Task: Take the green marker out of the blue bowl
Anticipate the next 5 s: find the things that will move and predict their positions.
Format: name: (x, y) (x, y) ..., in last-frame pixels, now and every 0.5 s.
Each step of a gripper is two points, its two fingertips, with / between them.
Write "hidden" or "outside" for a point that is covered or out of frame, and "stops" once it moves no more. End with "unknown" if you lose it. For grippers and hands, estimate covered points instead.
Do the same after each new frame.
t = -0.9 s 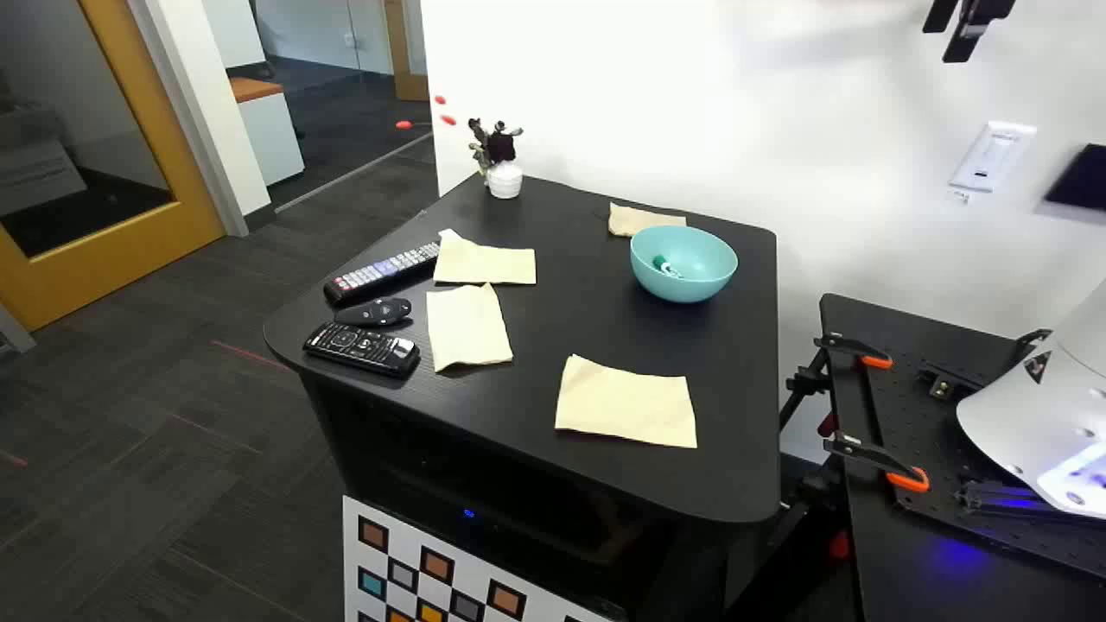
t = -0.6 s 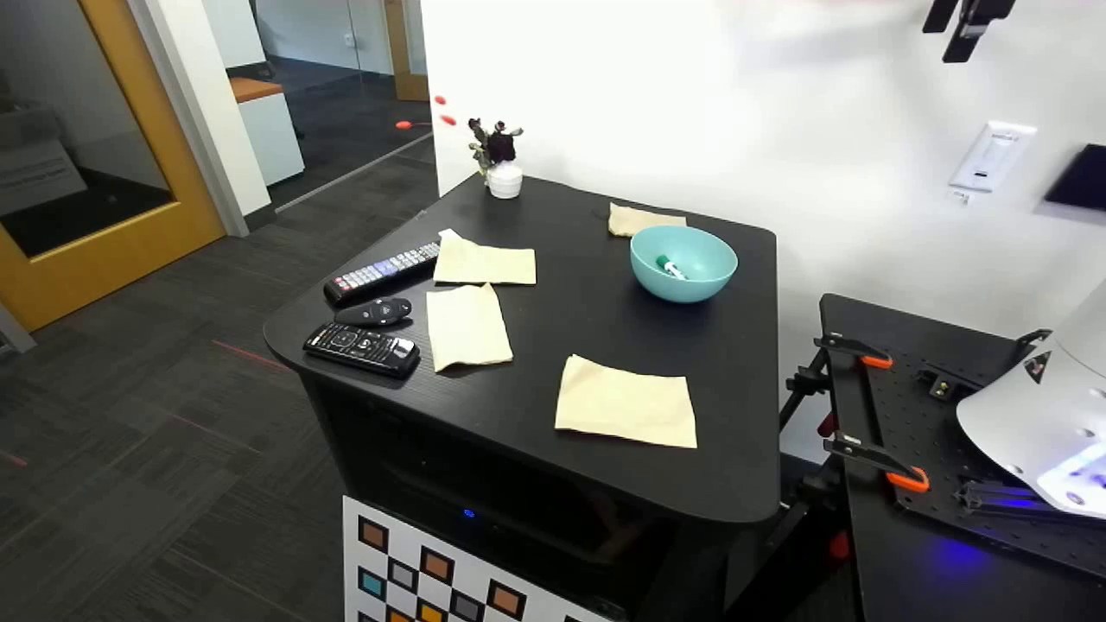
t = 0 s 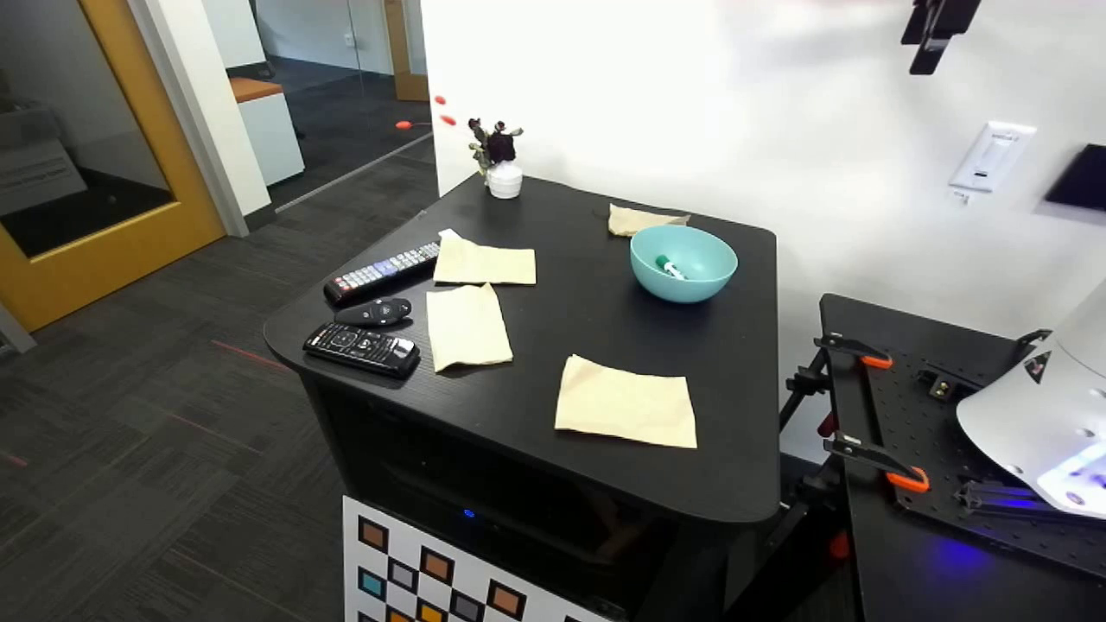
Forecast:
green and white marker: (674, 273) (674, 273) (674, 273) (674, 273) (674, 273) (674, 273) (674, 273) (674, 273) (674, 273) (676, 269) (678, 249)
gripper: (908, 44)/(919, 71) (825, 111)/(812, 135) (753, 173)/(722, 189) (717, 211)/(679, 223) (714, 222)/(676, 235) (714, 233)/(676, 247) (707, 247)/(667, 259) (701, 257)/(659, 268) (697, 268)/(658, 278) (678, 276)/(662, 279) (676, 267)/(667, 269)

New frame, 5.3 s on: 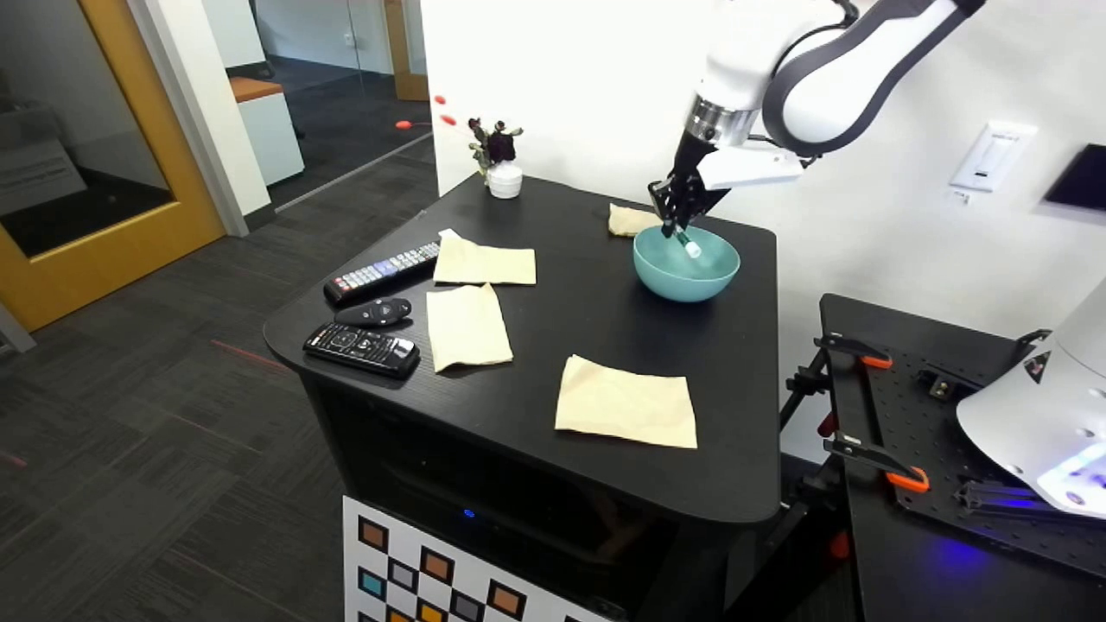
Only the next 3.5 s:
green and white marker: (679, 235) (666, 191) (620, 199) (586, 242) (551, 285) (545, 299) (538, 312) (534, 321)
gripper: (676, 232)/(667, 233) (662, 188)/(652, 188) (616, 198)/(605, 198) (570, 248)/(559, 250) (552, 284)/(541, 288) (556, 291)/(536, 298) (567, 270)/(519, 285) unknown

